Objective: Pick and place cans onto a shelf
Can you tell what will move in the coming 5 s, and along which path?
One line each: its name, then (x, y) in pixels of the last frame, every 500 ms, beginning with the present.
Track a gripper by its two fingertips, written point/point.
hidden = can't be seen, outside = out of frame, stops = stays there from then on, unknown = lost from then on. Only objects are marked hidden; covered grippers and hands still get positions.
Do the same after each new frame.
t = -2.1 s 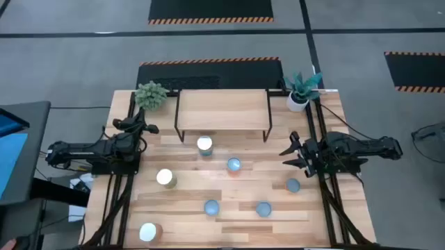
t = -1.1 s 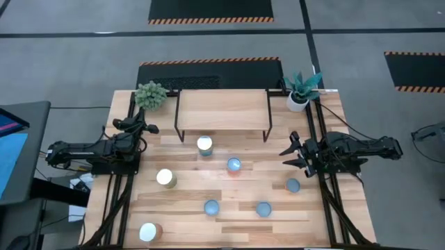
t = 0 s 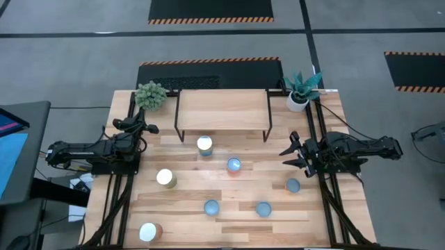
robot's left gripper: (143, 110)/(143, 110) (143, 110)/(143, 110) (147, 111)/(147, 111) (170, 127)/(170, 127) (170, 155)/(170, 155) (160, 162)/(159, 163) (167, 155)/(164, 162) (165, 149)/(164, 156) (164, 160)/(165, 166) (163, 164)/(164, 171) (163, 165)/(165, 172)

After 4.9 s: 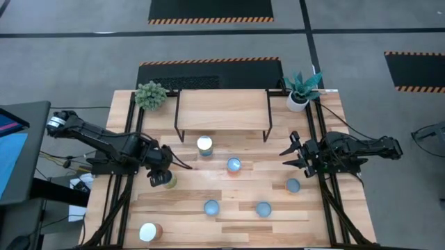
green can: (167, 178) (167, 178) (167, 178) (167, 178) (168, 175) (172, 169) (180, 154) (185, 131) (188, 116) (189, 114) (190, 112)
robot's left gripper: (163, 165)/(164, 172) (163, 164)/(165, 171) (163, 165)/(165, 171) (164, 168)/(164, 168) (167, 165)/(167, 165) (169, 161)/(169, 161) (176, 151)/(176, 151) (181, 119)/(181, 119) (188, 103)/(188, 103) (189, 101)/(189, 101) (188, 97)/(188, 100)

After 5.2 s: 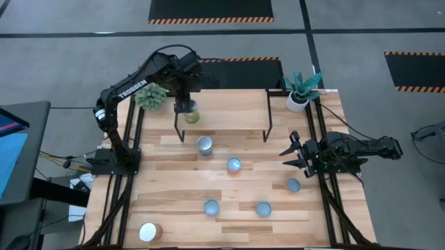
robot's left gripper: (188, 96)/(188, 100) (192, 99)/(192, 104) (169, 143)/(169, 147) (150, 190)/(150, 195) (146, 202)/(147, 206) (145, 202)/(146, 207) (149, 201)/(151, 206) (147, 231)/(148, 237) (145, 223)/(147, 227) stops

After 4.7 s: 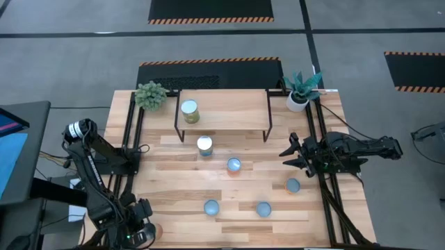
robot's left gripper: (143, 223)/(144, 226) (144, 224)/(145, 226) (144, 222)/(145, 225) (155, 215)/(156, 218) (177, 172)/(178, 175) (172, 172)/(173, 175) (162, 192)/(163, 198) (148, 214)/(150, 222) (141, 224)/(144, 232) (142, 221)/(145, 229) (144, 220)/(146, 228)

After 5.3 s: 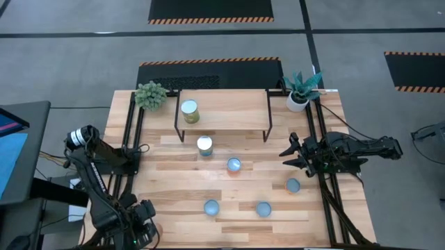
orange can: (151, 232) (151, 232) (151, 232) (151, 232) (151, 232) (152, 230) (154, 228) (158, 223) (172, 199) (185, 175) (200, 142)
robot's left gripper: (145, 219)/(148, 227) (146, 217)/(149, 226) (149, 218)/(152, 226) (149, 217)/(151, 226) (151, 220)/(152, 229) (152, 219)/(153, 226) (153, 224)/(153, 224) (154, 217)/(154, 217) (161, 203)/(161, 203) (177, 172)/(177, 172) (197, 135)/(197, 135)

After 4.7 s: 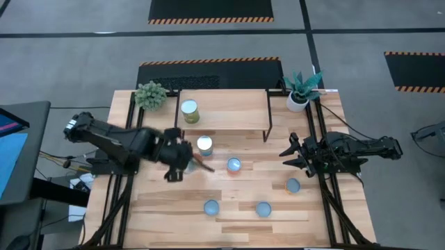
orange can: (192, 163) (206, 124) (212, 97) (214, 86) (215, 92) (215, 99) (217, 109) stops
robot's left gripper: (187, 156)/(187, 156) (204, 117)/(204, 117) (202, 84)/(202, 84) (209, 77)/(209, 77) (210, 80)/(210, 80) (210, 91)/(210, 91) (214, 101)/(214, 101) (211, 99)/(211, 99) (216, 100)/(216, 100) stops

